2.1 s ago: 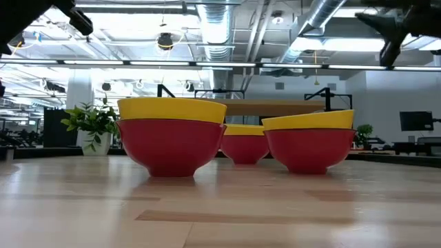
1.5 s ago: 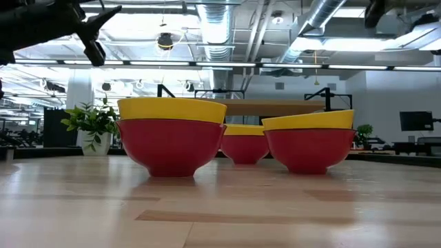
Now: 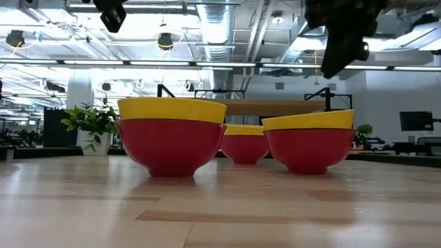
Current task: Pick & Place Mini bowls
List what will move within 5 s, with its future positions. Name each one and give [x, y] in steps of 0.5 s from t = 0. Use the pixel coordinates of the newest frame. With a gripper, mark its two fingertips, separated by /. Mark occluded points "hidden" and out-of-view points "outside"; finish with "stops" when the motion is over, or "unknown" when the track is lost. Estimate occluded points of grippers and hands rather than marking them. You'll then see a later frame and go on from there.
yellow mini bowl: [309, 132] [309, 132] [309, 132] [309, 132] [309, 132] [309, 132] [309, 131] [309, 130] [309, 129] [311, 126] [309, 107]
robot's left gripper: outside outside outside outside outside outside outside outside outside outside [141, 4]/outside
robot's right gripper: [324, 73]/[326, 79] [311, 91]/[315, 99] [311, 108]/[315, 114] [312, 109]/[317, 114] [314, 109]/[319, 115] [316, 117]/[320, 122] [315, 118]/[319, 122] [316, 118]/[318, 120] [318, 113]/[320, 115] [321, 113]/[321, 113] [315, 91]/[315, 91]

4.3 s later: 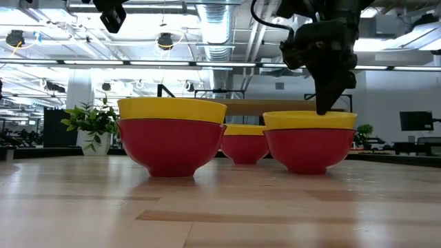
yellow mini bowl: [310, 130] [312, 122] [303, 84] [280, 61] [280, 74] [282, 88] [282, 93] stops
robot's left gripper: outside [140, 6]/outside outside [155, 7]/outside [176, 20]/[177, 14] [178, 22]/[179, 16] [179, 20]/[179, 14] [178, 16]/[178, 9] outside [166, 22]/[163, 13] [168, 64]/[166, 58]
robot's right gripper: [320, 114]/[321, 114] [319, 104]/[319, 104] [309, 74]/[309, 74] [286, 53]/[286, 53] [298, 71]/[298, 71] [297, 91]/[297, 91] [296, 91]/[298, 92] [295, 67]/[298, 70] [299, 7]/[302, 12] outside outside

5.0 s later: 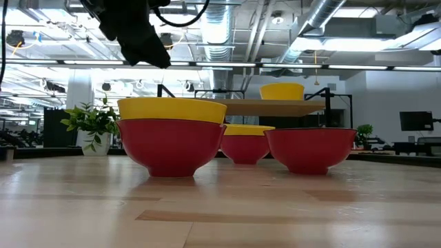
yellow mini bowl: [172, 122] [172, 122] [172, 122] [172, 122] [172, 122] [172, 122] [172, 122] [172, 122] [169, 121] [173, 96] [186, 19]
robot's left gripper: [168, 64]/[166, 58] [165, 63]/[162, 56] [161, 81]/[160, 75] [158, 102]/[159, 97] [157, 105]/[159, 99] [157, 106]/[159, 100] [158, 112]/[160, 107] [159, 113]/[161, 107] [159, 110]/[159, 110] [165, 96]/[165, 95] [173, 32]/[173, 32]
robot's right gripper: outside outside/[305, 2] [288, 8]/[291, 15] [289, 5]/[293, 12] [291, 3]/[295, 11] [291, 0]/[294, 9] [291, 0]/[294, 9] outside/[294, 8] outside/[294, 8] outside/[295, 8] outside

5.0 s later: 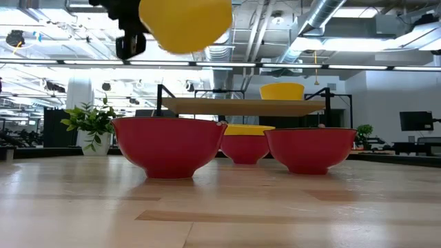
yellow mini bowl: [186, 19] [170, 1] hidden hidden hidden hidden hidden hidden hidden hidden [288, 61]
robot's left gripper: [173, 32]/[173, 32] [167, 3]/[167, 3] outside outside outside outside outside outside outside outside outside
robot's right gripper: outside outside outside outside outside outside outside outside outside outside [279, 41]/[279, 41]

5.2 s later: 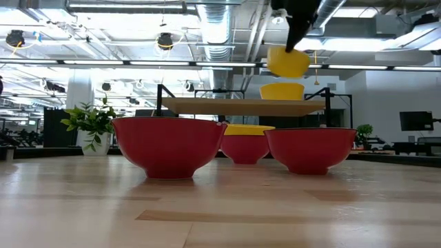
yellow mini bowl: [288, 61] [286, 72] [285, 80] [284, 84] [284, 85] [284, 85] [284, 85] [284, 85] [284, 88] stops
robot's left gripper: outside [168, 11]/[169, 4] [170, 12]/[171, 6] [170, 12]/[171, 5] [171, 10]/[171, 3] [173, 10]/[173, 1] [175, 8]/outside [176, 7]/outside [179, 52]/[174, 46] [202, 85]/[193, 84] [230, 79]/[221, 82]
robot's right gripper: [287, 53]/[287, 53] [285, 70]/[285, 70] [287, 72]/[287, 72] [285, 72]/[284, 72] [276, 54]/[277, 54] [291, 56]/[291, 56] [299, 69]/[299, 69] [297, 65]/[297, 65] [286, 17]/[286, 17] outside outside

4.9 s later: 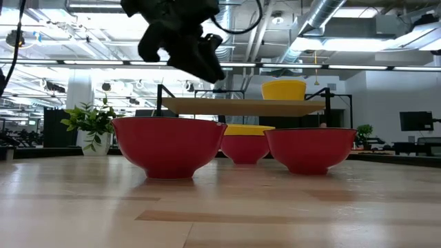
robot's left gripper: [223, 78]/[214, 79] [231, 111]/[223, 117] [231, 112]/[224, 117] [230, 121]/[222, 126] [229, 124]/[221, 130] [228, 125]/[222, 130] [225, 127]/[225, 127] [227, 100]/[227, 100] [230, 106]/[227, 108] [231, 125]/[227, 129] [232, 128]/[229, 130]

